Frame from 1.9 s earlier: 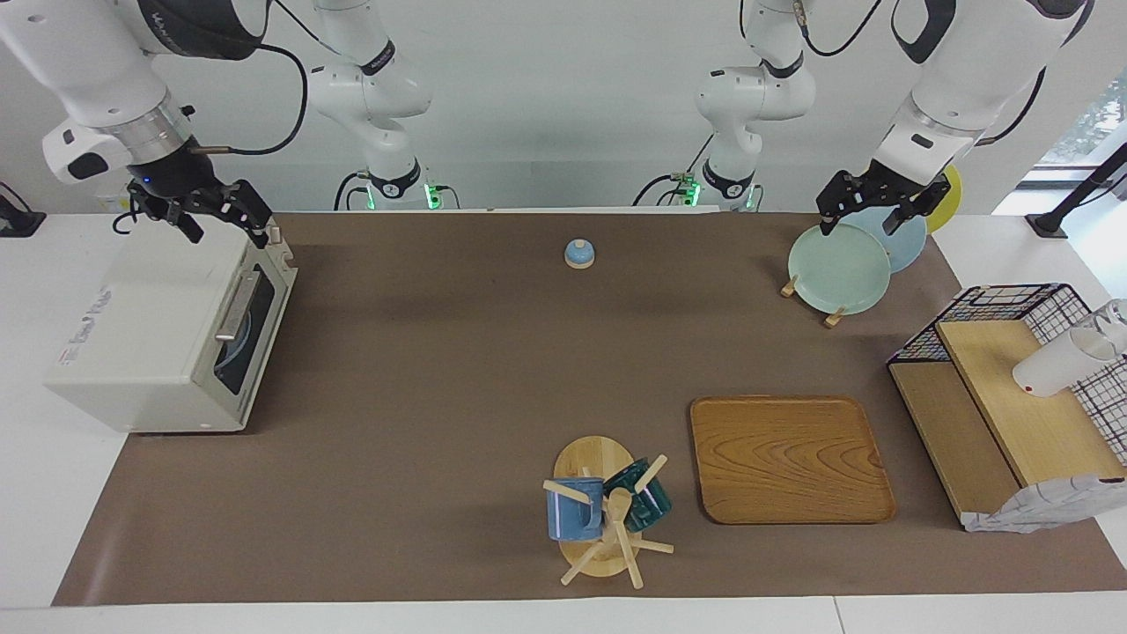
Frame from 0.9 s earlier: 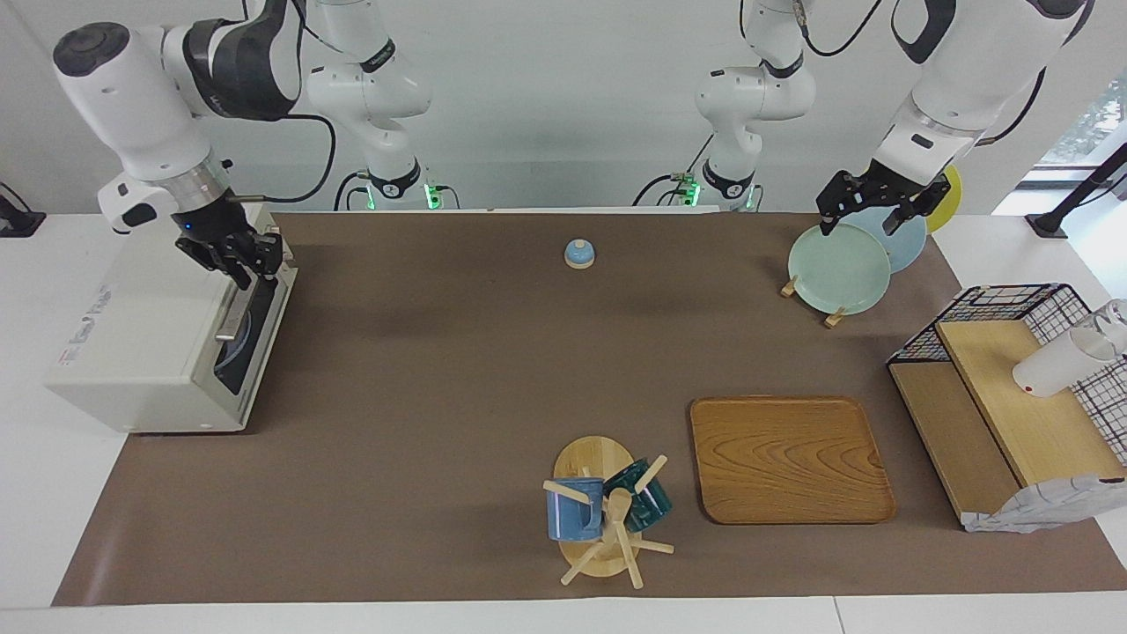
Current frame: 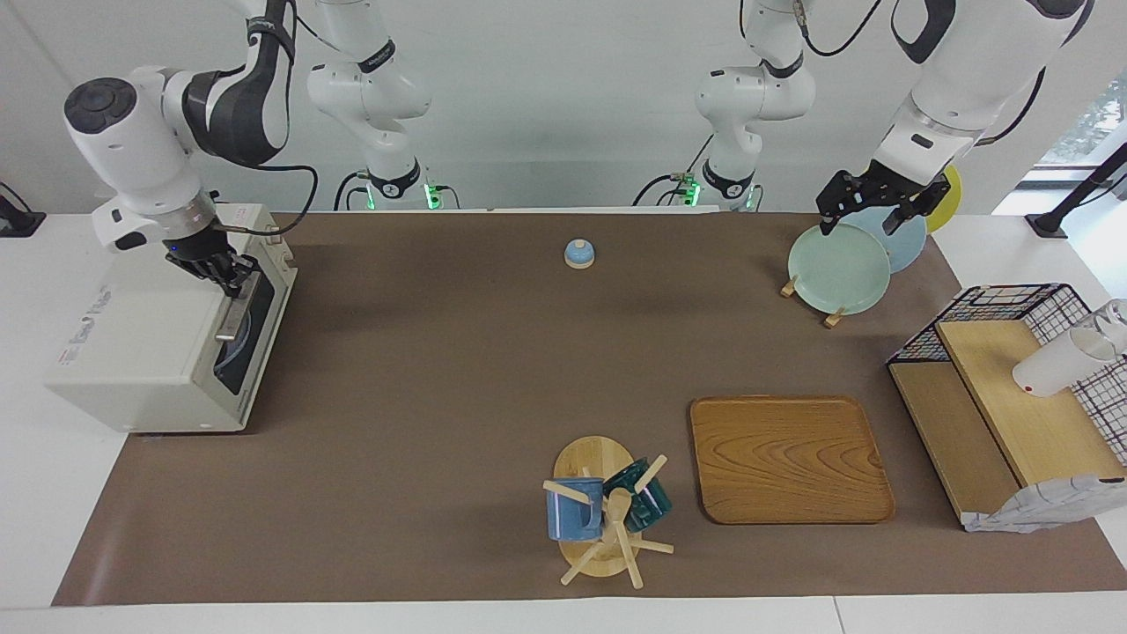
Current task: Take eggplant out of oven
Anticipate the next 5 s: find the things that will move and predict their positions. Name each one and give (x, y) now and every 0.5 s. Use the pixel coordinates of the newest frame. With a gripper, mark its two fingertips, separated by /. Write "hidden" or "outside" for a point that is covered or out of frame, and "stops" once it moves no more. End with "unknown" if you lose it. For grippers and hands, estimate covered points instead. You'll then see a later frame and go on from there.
toaster oven door: (250, 335) (256, 337) (273, 343) (289, 349) (300, 354) stops
light blue plate: (239, 340) (239, 340) (239, 340) (239, 340) (239, 340) (239, 340) (239, 340) (239, 340) (242, 336) (281, 330) (393, 327)
dark purple eggplant: hidden hidden (234, 328) (243, 330) (255, 334) (262, 336) (262, 336) (262, 336) (257, 333) (263, 329) (373, 321)
robot's right gripper: (233, 293)/(234, 293) (252, 301)/(252, 301) (305, 324)/(306, 324) (342, 353)/(342, 354) (355, 368)/(355, 368) (350, 368)/(350, 368) (304, 332)/(329, 339) (287, 326)/(314, 333) (293, 325)/(305, 327) (334, 319)/(335, 319) (434, 318)/(435, 319)

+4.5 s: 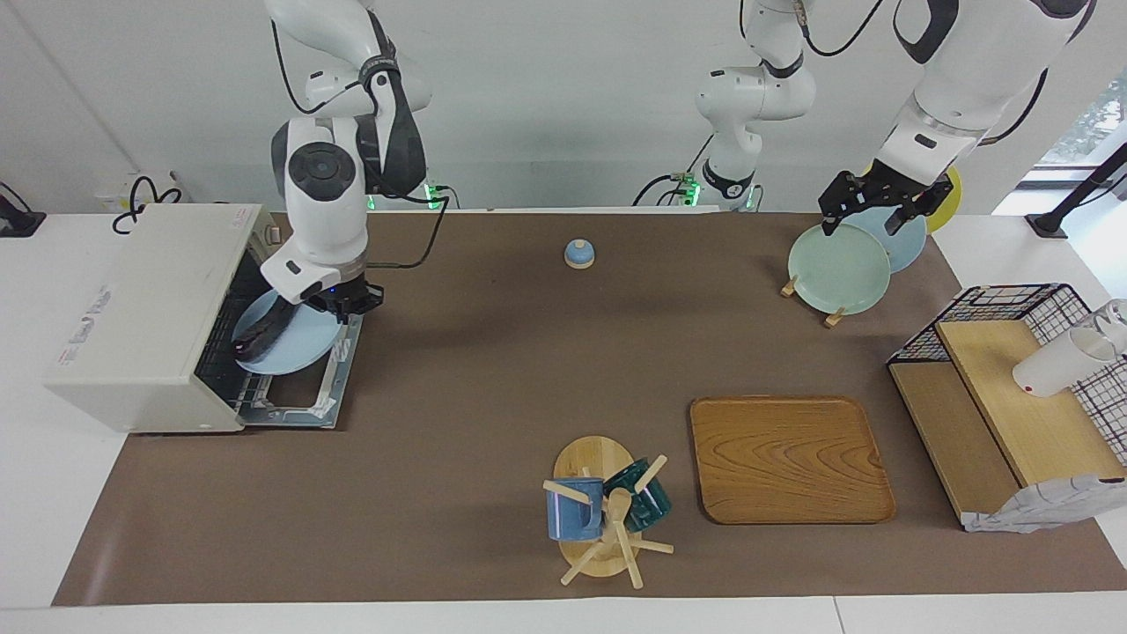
toaster oven door: (305, 356) (305, 356) (305, 356) (305, 356) (305, 356) (305, 356) (305, 356) (305, 356) (304, 356) (276, 346) (251, 335)
light blue plate: (285, 331) (402, 326) (493, 343) (550, 353) (569, 359) stops
dark purple eggplant: (266, 329) (383, 320) (475, 336) (534, 346) (559, 355) (567, 358) stops
robot's left gripper: (831, 230)/(890, 229) (841, 233)/(899, 231) (849, 236)/(907, 233) (851, 237)/(909, 234) (852, 240)/(910, 237) (810, 251)/(870, 253) (680, 293)/(735, 299) (581, 330)/(632, 338) (540, 343)/(585, 354) (543, 347)/(586, 358) (561, 357)/(573, 360)
robot's right gripper: (340, 320)/(341, 320) (448, 321)/(449, 321) (572, 349)/(573, 349) (605, 359)/(606, 359) (592, 370)/(619, 378) (513, 378)/(520, 381) (421, 374)/(421, 374) (371, 362)/(373, 362) (354, 362)/(359, 364) (330, 343)/(337, 345) (248, 312)/(263, 315)

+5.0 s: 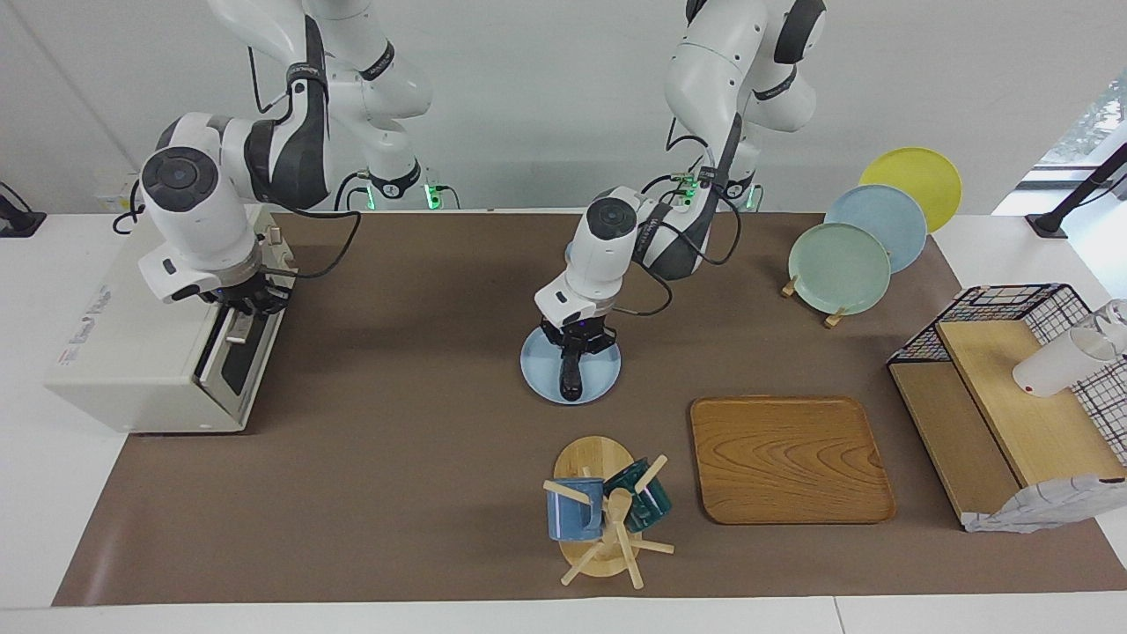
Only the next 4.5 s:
dark purple eggplant: (570, 366) (657, 386) (735, 405) (788, 430) (811, 456) (805, 458) stops
robot's left gripper: (562, 358)/(574, 361) (624, 365)/(637, 366) (723, 390)/(736, 390) (768, 415)/(780, 413) (795, 447)/(807, 446) (786, 447)/(812, 447) (802, 414)/(853, 415) (835, 301)/(893, 300) (834, 238)/(892, 235) (824, 242)/(881, 239)
robot's right gripper: (247, 312)/(262, 315) (230, 287)/(274, 296) (224, 269)/(283, 278) (229, 265)/(287, 274) (224, 237)/(284, 245) (232, 234)/(293, 241) (211, 235)/(273, 241) stops

